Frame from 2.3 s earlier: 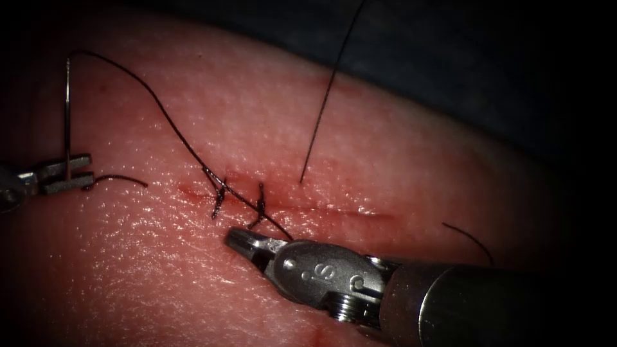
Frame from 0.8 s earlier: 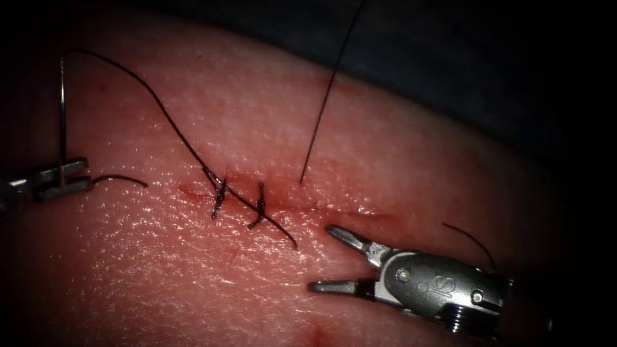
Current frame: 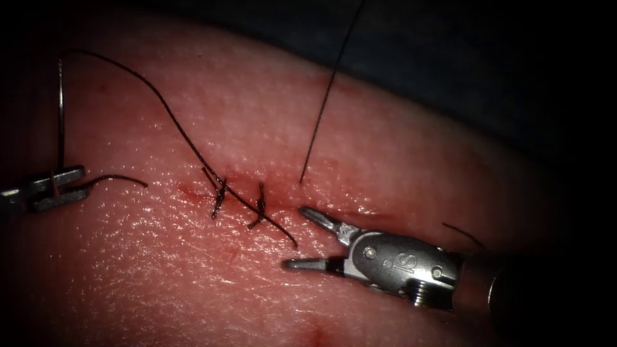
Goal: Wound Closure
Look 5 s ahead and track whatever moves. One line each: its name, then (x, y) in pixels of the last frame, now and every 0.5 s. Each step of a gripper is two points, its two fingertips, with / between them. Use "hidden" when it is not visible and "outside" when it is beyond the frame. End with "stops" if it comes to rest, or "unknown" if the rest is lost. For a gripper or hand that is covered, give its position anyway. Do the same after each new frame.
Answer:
curved suture needle: (60, 127) (59, 130) (58, 132) (67, 138) (75, 167) (82, 191) (84, 186) (75, 167) (72, 165) stops
long black suture thread: (216, 135) (216, 135) (214, 135) (219, 160) (222, 173) (224, 182) (228, 179) (224, 175) stops
left gripper: (84, 171)/(87, 192) (83, 175)/(87, 197) (83, 178)/(86, 200) (88, 182)/(92, 202) (94, 215)/(97, 236) (99, 241)/(101, 262) (99, 235)/(102, 256) (87, 215)/(90, 236) (85, 213)/(88, 234) (82, 211)/(85, 232) (81, 210)/(83, 231)
right gripper: (300, 210)/(282, 264) (286, 227)/(277, 259) (282, 240)/(280, 249) (272, 306)/(269, 314) outside outside outside outside outside outside (323, 227)/(313, 283)

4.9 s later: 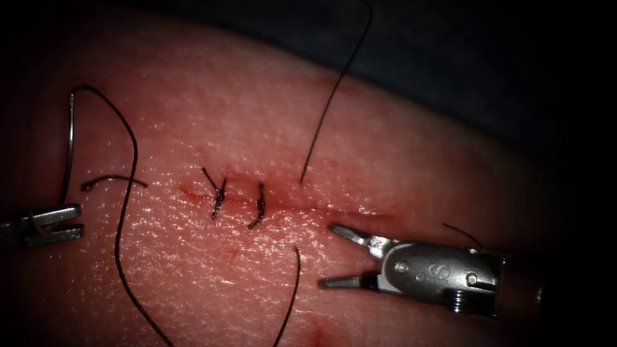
right gripper: (330, 227)/(319, 283) (300, 231)/(293, 275) (284, 256)/(282, 265) (281, 295)/(280, 305) outside outside outside (408, 319)/(403, 346) (376, 226)/(375, 284) (323, 227)/(323, 283) (289, 237)/(289, 273)

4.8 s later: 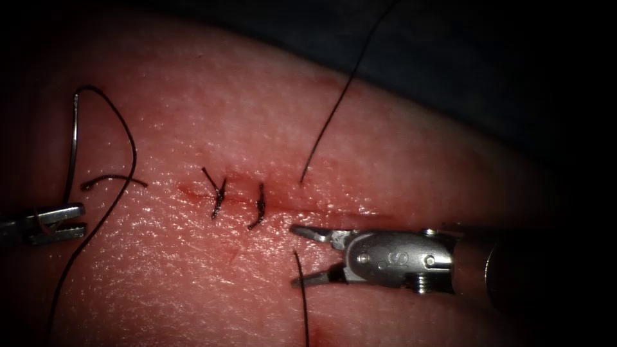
curved suture needle: (72, 164) (72, 164) (72, 164) (66, 160) (64, 160) (65, 162) (67, 163) (74, 168) (78, 171) (82, 174) (85, 175)
long black suture thread: (222, 173) (219, 175) (220, 175) (209, 175) (202, 175) stops
left gripper: (84, 209)/(86, 229) (84, 209)/(87, 229) (84, 209)/(86, 230) (77, 206)/(80, 227) (75, 205)/(77, 227) (76, 207)/(78, 228) (79, 208)/(81, 229) (86, 213)/(89, 233) (91, 217)/(93, 237) (95, 220)/(97, 241) (98, 222)/(100, 243)
right gripper: (291, 228)/(291, 282) (285, 250)/(285, 259) (290, 262)/(290, 271) outside outside outside outside (428, 278)/(426, 340) (382, 257)/(381, 317) (324, 231)/(324, 287) (291, 237)/(291, 266)

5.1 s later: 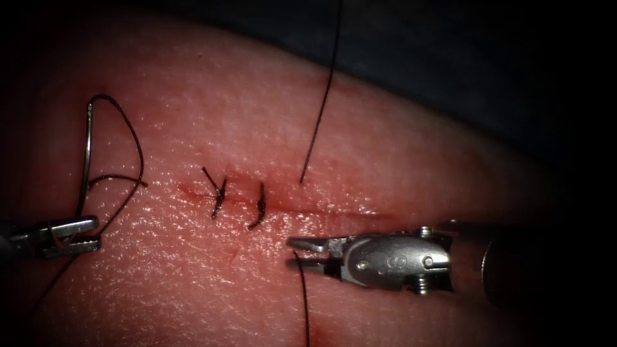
right gripper: (287, 242)/(287, 263) (290, 251)/(290, 262) (296, 320)/(296, 328) outside outside outside outside (419, 230)/(418, 284) (383, 225)/(382, 280) (327, 219)/(327, 274) (295, 220)/(295, 275)

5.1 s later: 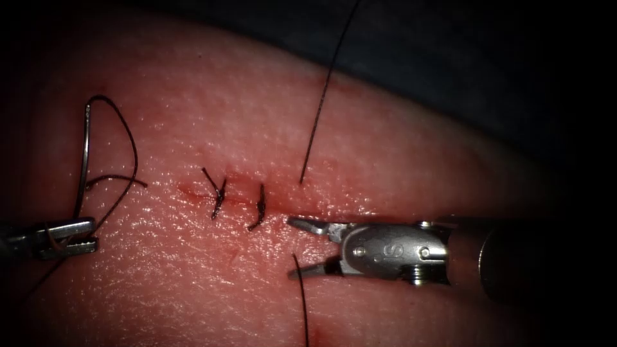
right gripper: (288, 221)/(288, 275) (284, 229)/(284, 270) (277, 251)/(277, 259) (279, 261)/(279, 269) (287, 310)/(287, 318) outside outside outside outside outside outside

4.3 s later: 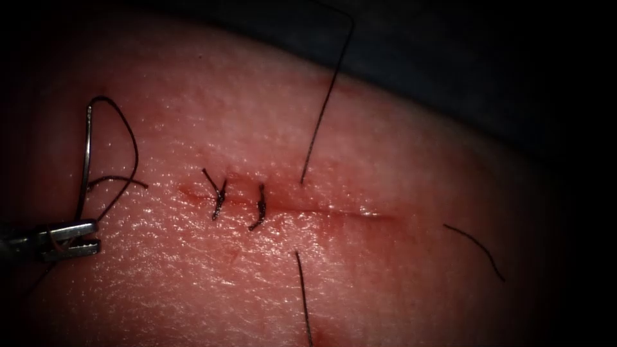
right gripper: outside outside (409, 227)/(406, 283) (363, 218)/(362, 275) (314, 216)/(314, 271) (297, 219)/(298, 273) (285, 236)/(285, 258) (283, 249)/(283, 256) (286, 293)/(286, 301) outside outside

